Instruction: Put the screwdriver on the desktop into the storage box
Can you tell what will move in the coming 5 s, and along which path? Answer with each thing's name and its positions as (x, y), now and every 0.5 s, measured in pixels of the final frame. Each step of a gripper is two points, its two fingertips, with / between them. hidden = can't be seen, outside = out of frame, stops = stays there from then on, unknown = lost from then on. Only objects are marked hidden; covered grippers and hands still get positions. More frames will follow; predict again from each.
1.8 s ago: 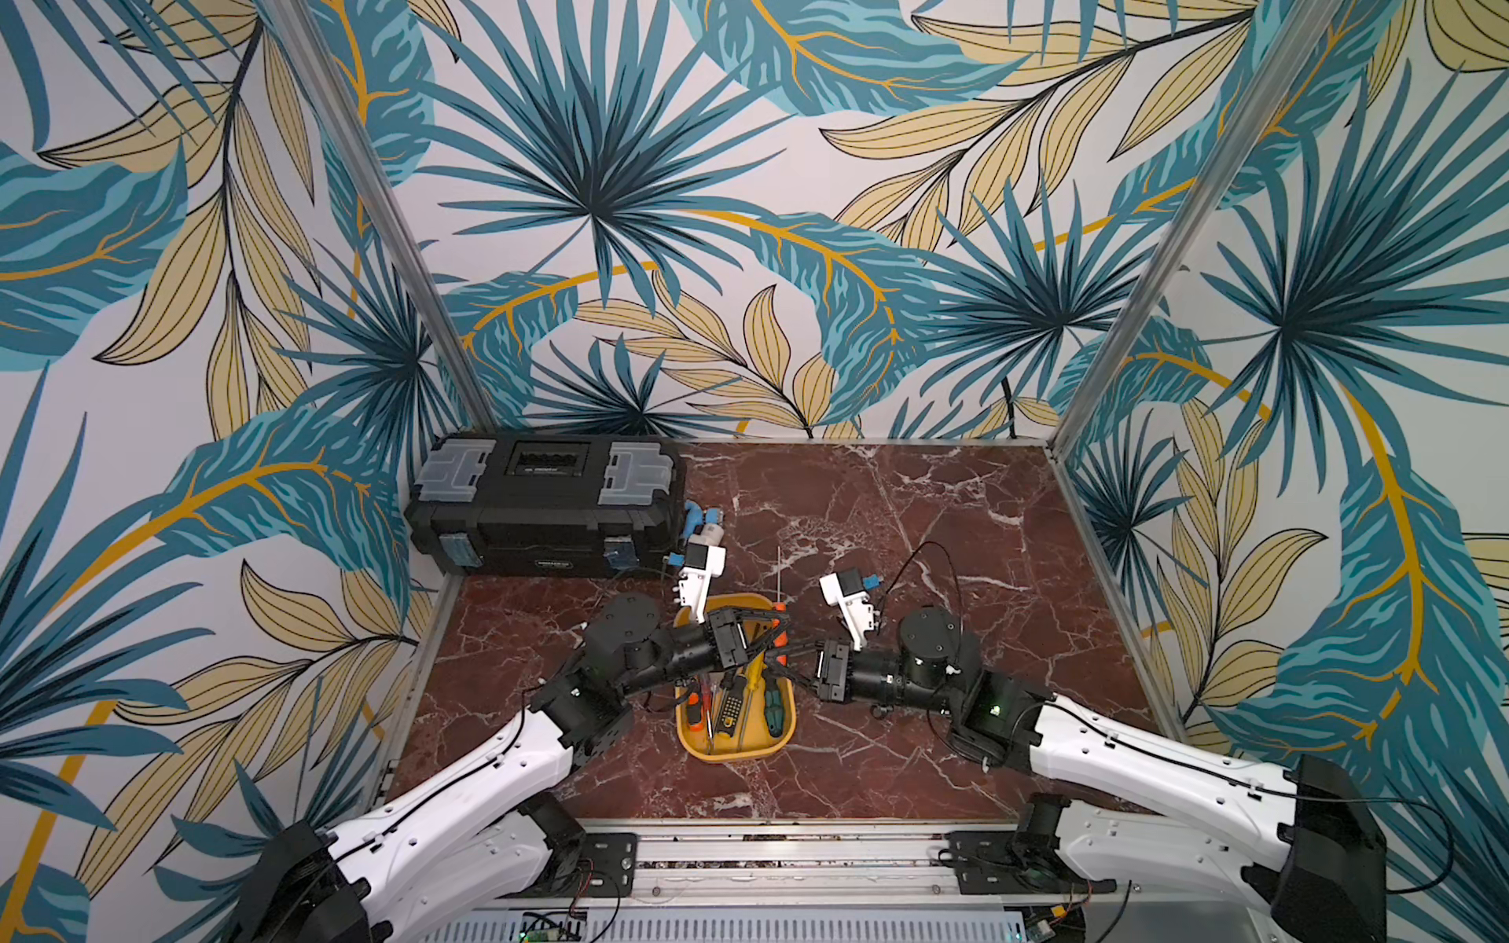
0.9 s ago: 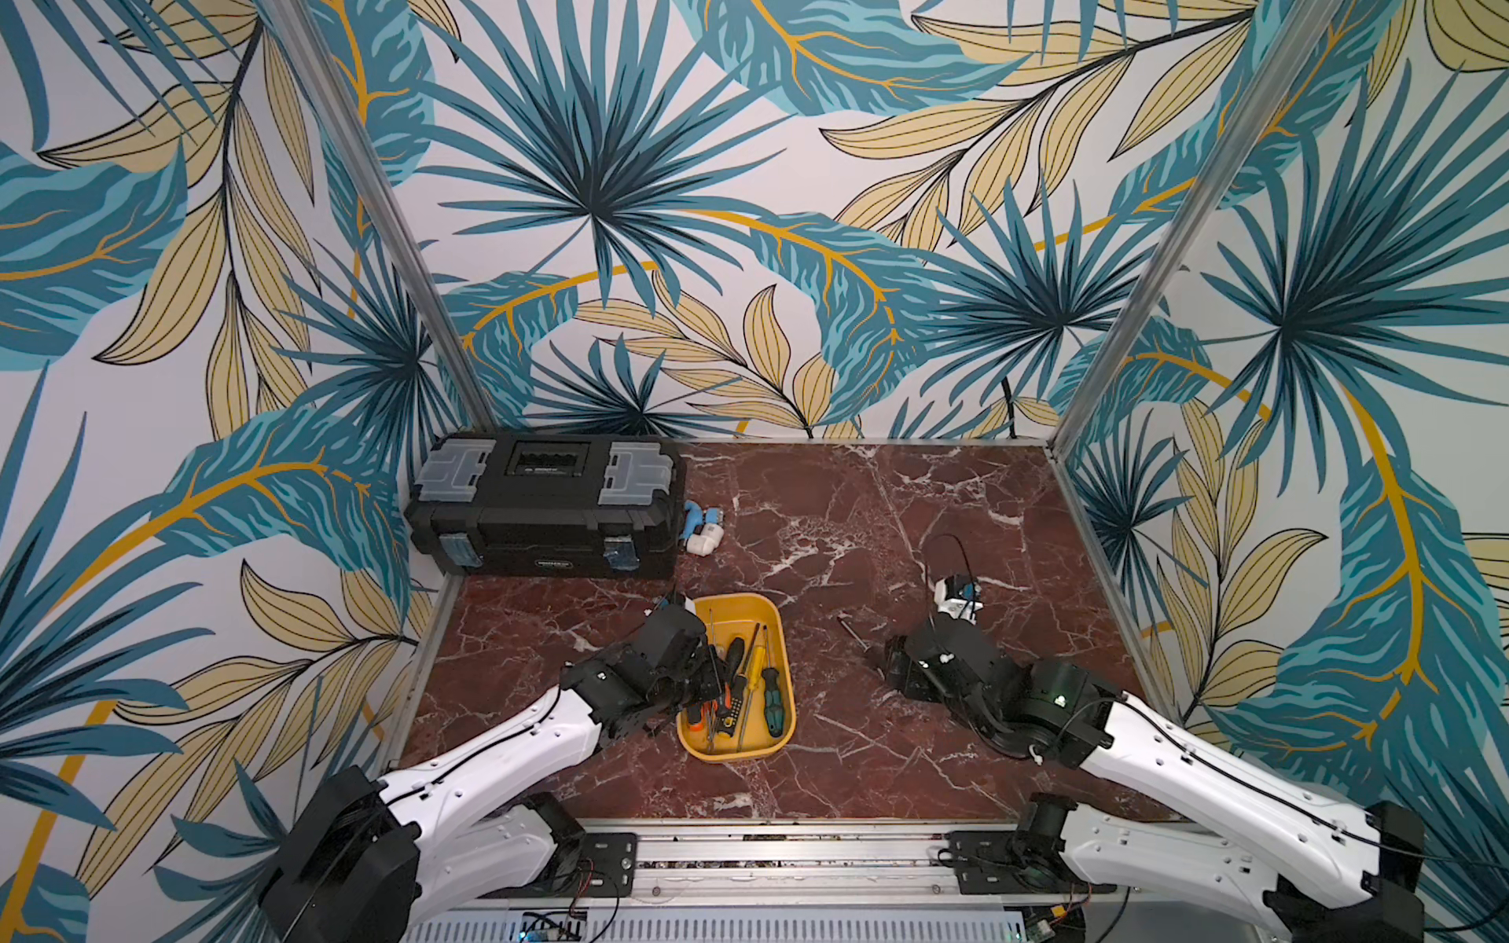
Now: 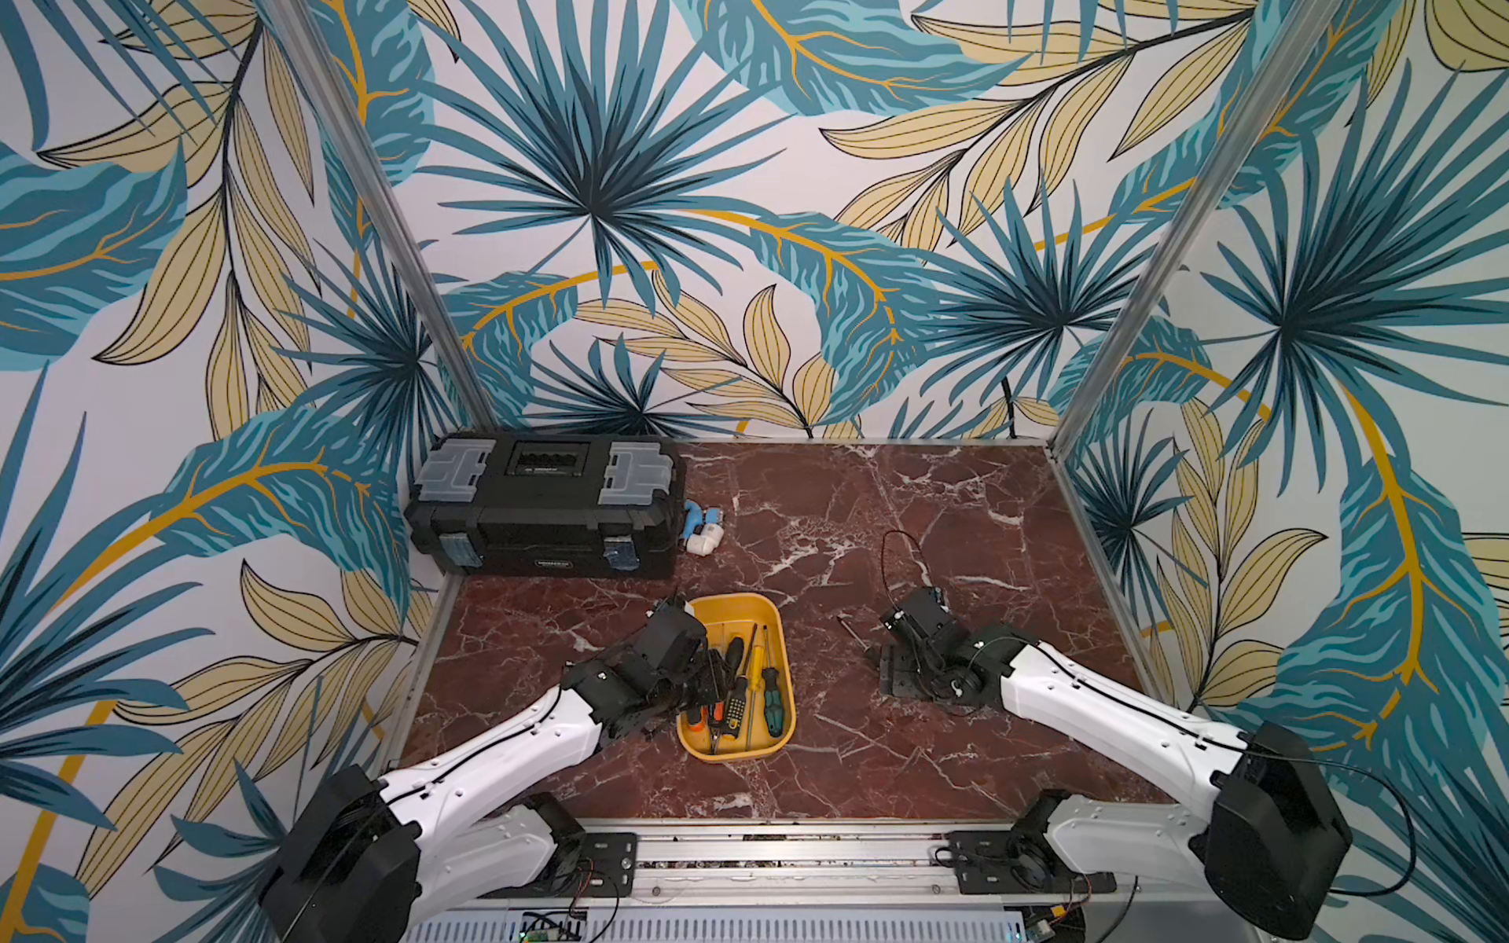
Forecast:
yellow and black screwdriver: (875, 655) (875, 655) (882, 653) (882, 648) (882, 646) (829, 646) (781, 624) (769, 620) (770, 633) (764, 646) (753, 662)
robot's left gripper: (706, 681)/(731, 674) (706, 662)/(732, 654) (662, 657)/(704, 647) (685, 674)/(725, 667) (708, 669)/(742, 663) (691, 651)/(725, 642) (764, 617)/(780, 617) (785, 623)/(791, 624) (789, 617)/(792, 617) (785, 627)/(789, 626) (759, 648)/(764, 647)
robot's right gripper: (885, 673)/(934, 679) (873, 674)/(905, 677) (883, 680)/(894, 681) (877, 677)/(888, 679) (876, 682)/(887, 684) (823, 684)/(833, 683) (781, 659)/(785, 659) (767, 660)/(770, 660) (773, 675)/(775, 674) (776, 680)/(783, 679) (791, 682)/(825, 676)

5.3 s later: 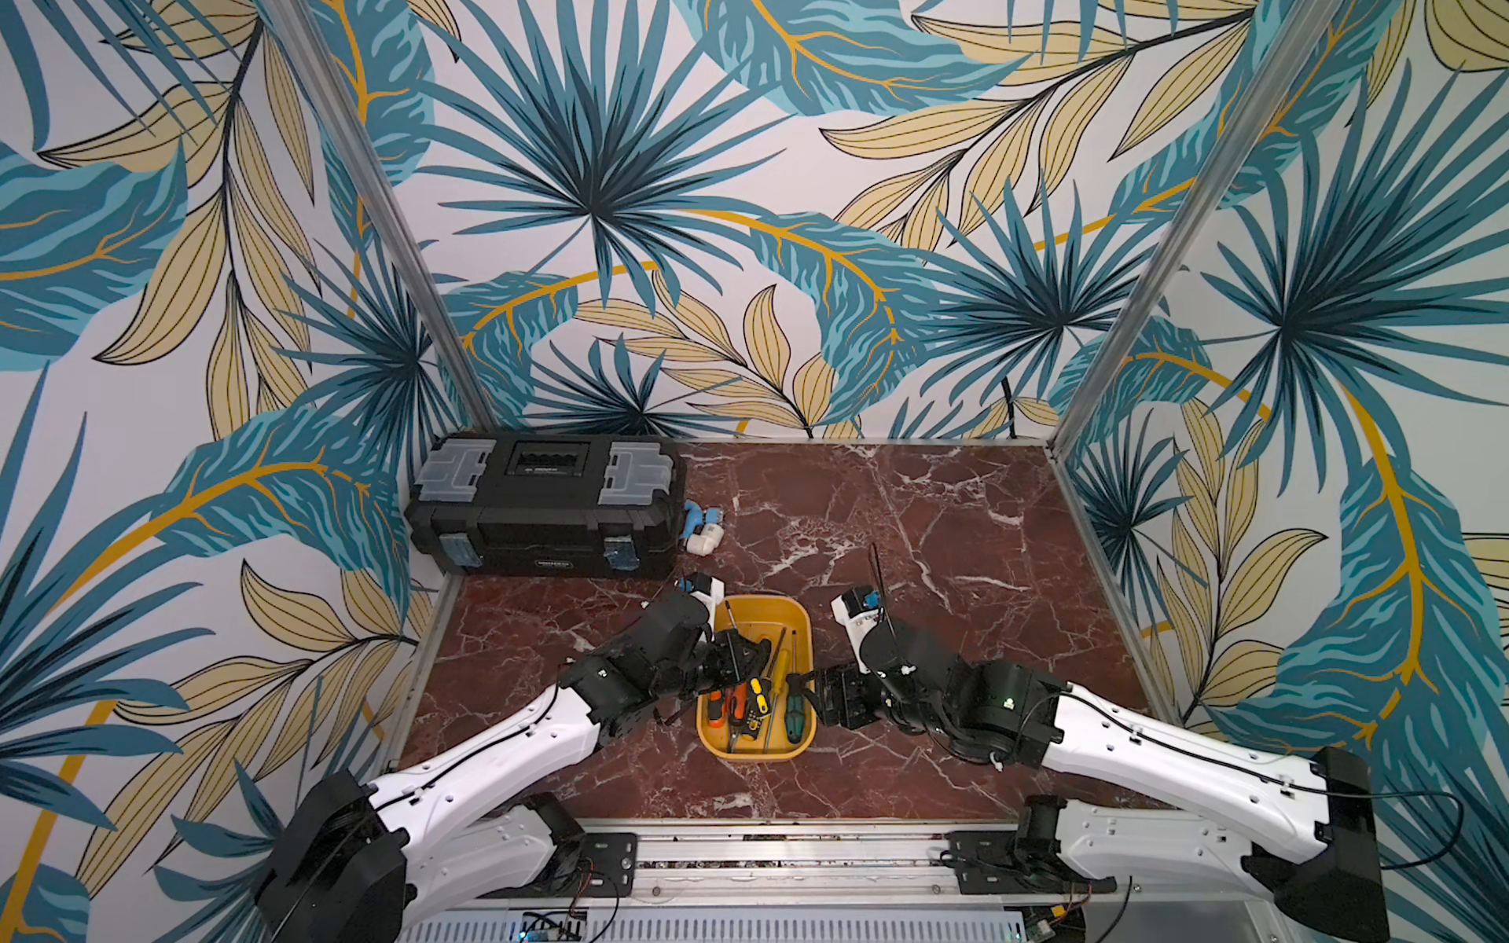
yellow and black screwdriver: (750, 667) (752, 672) (756, 678) (759, 685) (762, 688) (764, 687) (766, 686) stops
robot's left gripper: (758, 655)/(763, 653) (760, 658)/(765, 657) (760, 658)/(765, 656) (732, 652)/(768, 641) (697, 645)/(739, 635) (658, 627)/(713, 618) (519, 616)/(587, 587) (516, 605)/(576, 581) (556, 573)/(615, 568) stops
robot's right gripper: (799, 683)/(840, 670) (779, 698)/(810, 683) (754, 716)/(765, 710) (783, 714)/(794, 711) (782, 712)/(794, 711) (766, 685)/(817, 680) (922, 616)/(994, 624) (1016, 591)/(1080, 620) (976, 579)/(1034, 593) (960, 558)/(1017, 567) (959, 558)/(1016, 567)

